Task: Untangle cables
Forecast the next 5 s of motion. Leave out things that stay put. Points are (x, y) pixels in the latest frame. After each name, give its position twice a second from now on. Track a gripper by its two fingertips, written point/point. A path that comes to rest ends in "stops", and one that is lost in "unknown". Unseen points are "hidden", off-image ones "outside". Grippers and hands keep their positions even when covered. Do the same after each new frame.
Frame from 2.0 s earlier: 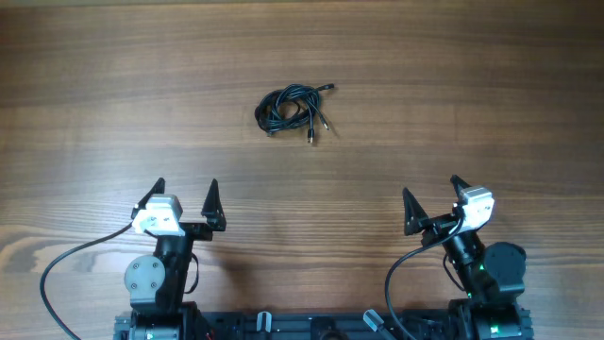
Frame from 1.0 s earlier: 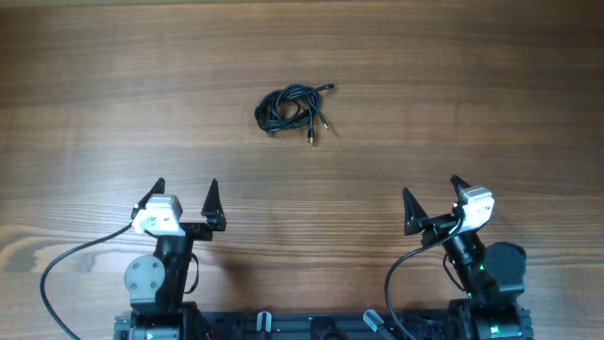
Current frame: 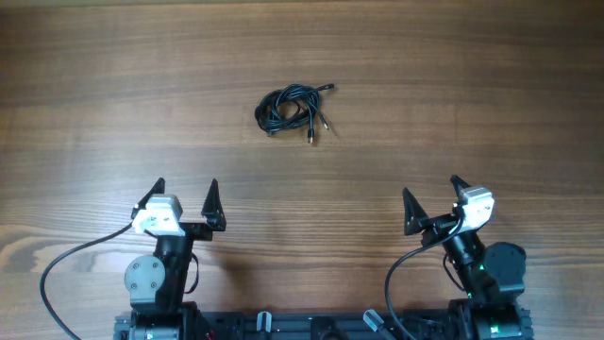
tangled black cable bundle: (292, 110) (292, 110) (292, 110) (292, 110) (292, 110) (292, 110) (292, 110) (291, 108) (288, 103) (304, 85) (325, 89)
robot's left gripper: (165, 179)/(213, 180) (165, 179)/(213, 180) (165, 178)/(214, 180) (174, 146)/(223, 149) (196, 101)/(242, 96) (221, 111)/(249, 96) (255, 113)/(268, 100) (259, 126)/(271, 113) (273, 126)/(274, 125) (281, 101)/(283, 100) (308, 100)/(309, 100)
robot's right gripper: (406, 190)/(451, 178) (405, 191)/(452, 176) (400, 194)/(445, 176) (397, 165)/(441, 147) (393, 129)/(436, 122) (390, 116)/(430, 121) (390, 115)/(430, 121) (390, 115)/(430, 121) (389, 115)/(428, 123) (381, 106)/(418, 110) (357, 90)/(383, 97)

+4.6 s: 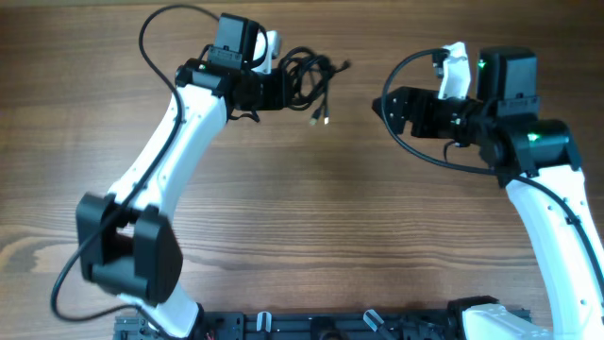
tangled black cable bundle: (308, 81) (329, 91) (346, 99) (350, 101) (354, 96) (365, 96) (364, 103) (364, 109) (361, 118) (357, 127) (368, 157)
robot's left gripper: (288, 94)/(290, 94) (314, 103)/(316, 103) (328, 111)/(329, 111) (334, 114)/(336, 113) (339, 112)/(340, 112) (331, 114)/(346, 113) (325, 104)/(339, 103) (334, 106)/(335, 106) (325, 118)/(326, 118) (301, 123)/(325, 122) (315, 118)/(337, 117)
robot's right gripper: (375, 104)/(410, 107) (351, 91)/(375, 97) (343, 85)/(361, 91) (345, 79)/(357, 86) (361, 78)/(362, 79) (375, 79)/(376, 80) (373, 82)/(374, 83) (367, 76)/(368, 77) (394, 63)/(394, 64) (379, 106)/(380, 106) (375, 128)/(376, 128)

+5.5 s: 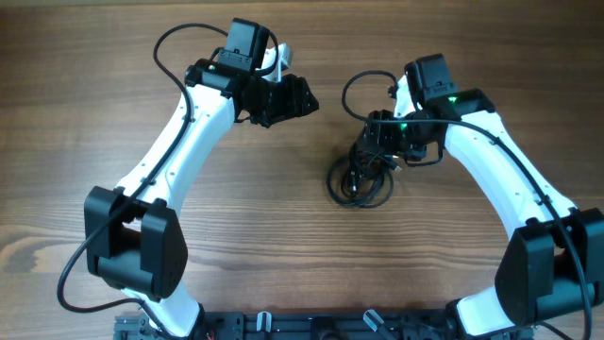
tangled black cable bundle: (363, 173) (364, 170) (364, 169) (365, 168) (366, 167) (361, 164) (347, 159) (341, 148) (342, 144) (345, 141) (347, 139)
robot's left gripper: (295, 112)/(318, 106) (329, 118)/(345, 113) (337, 125)/(350, 120) (346, 133)/(357, 129) (350, 152)/(356, 150) (352, 151)/(352, 151) (351, 138)/(351, 138) (349, 125)/(349, 125) (362, 120)/(362, 120) (340, 123)/(352, 120) (335, 125)/(344, 124)
robot's right gripper: (360, 140)/(386, 148) (394, 124)/(419, 138) (393, 125)/(420, 138) (393, 125)/(420, 138) (393, 128)/(420, 141) (393, 130)/(420, 142) (383, 129)/(408, 141) (372, 112)/(390, 124) (373, 105)/(385, 114) (390, 109)/(407, 123) (391, 112)/(409, 125)

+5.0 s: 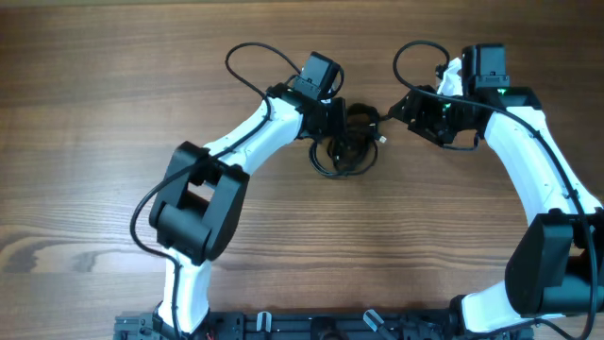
tangled black cable bundle: (347, 139) (347, 138) (359, 142) (356, 129) (365, 128) (368, 128) (356, 129) (367, 135) (363, 132) (359, 128) (355, 120)
robot's left gripper: (335, 125)/(344, 124) (338, 129)/(339, 129) (344, 135)/(357, 133) (344, 130)/(345, 130) (358, 112)/(359, 112) (358, 114)/(358, 114) (347, 115)/(347, 114) (358, 119)/(358, 119) (357, 118)/(357, 118) (345, 119)/(345, 119) (342, 121)/(342, 121)
robot's right gripper: (391, 112)/(409, 125) (391, 113)/(409, 126) (387, 113)/(406, 126) (382, 103)/(399, 115) (368, 95)/(380, 100) (369, 104)/(379, 107) (353, 99)/(363, 102) (355, 99)/(364, 101) (357, 106)/(360, 107) (380, 72)/(381, 73) (439, 67)/(440, 68)

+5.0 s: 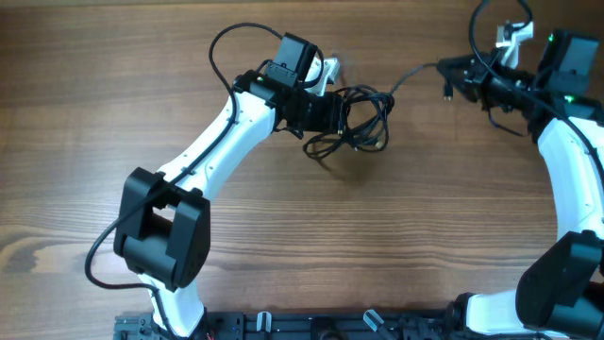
tangled black cable bundle: (355, 120) (348, 118) (344, 115) (338, 109) (333, 105) (329, 103) (326, 102) (324, 104) (324, 104) stops
robot's left gripper: (342, 121)/(342, 121) (350, 113)/(350, 113) (333, 95)/(333, 95) (326, 89)/(326, 89) (333, 80)/(334, 80) (331, 82)/(332, 82) (319, 86)/(319, 86) stops
robot's right gripper: (439, 67)/(440, 68) (385, 97)/(386, 97) (376, 98)/(393, 103) (355, 103)/(377, 107) (372, 106)/(396, 117) (367, 106)/(394, 119) (363, 101)/(399, 118) stops

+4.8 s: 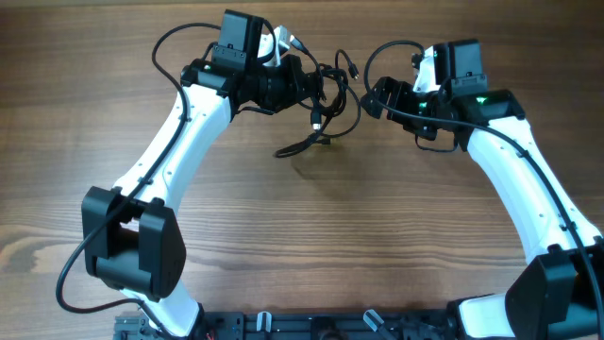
tangled black cable bundle: (324, 104) (321, 115) (321, 118) (325, 117) (336, 107) (357, 103) (376, 103) (349, 100) (369, 97) (378, 97) (377, 99)
robot's left gripper: (318, 89)/(318, 89) (315, 98)/(315, 98) (320, 104)/(320, 104) (320, 103)/(320, 103) (332, 83)/(333, 83) (355, 88)/(356, 88) (355, 88)/(356, 87) (328, 80)/(329, 80) (355, 80)/(355, 80) (367, 74)/(367, 74) (363, 85)/(364, 85)
robot's right gripper: (363, 101)/(400, 118) (363, 101)/(400, 118) (367, 90)/(400, 116) (369, 97)/(401, 119) (374, 100)/(405, 109) (390, 83)/(409, 89) (404, 96)/(405, 97) (528, 108)/(528, 108) (474, 97)/(497, 101) (414, 101)/(436, 99) (414, 65)/(427, 67)

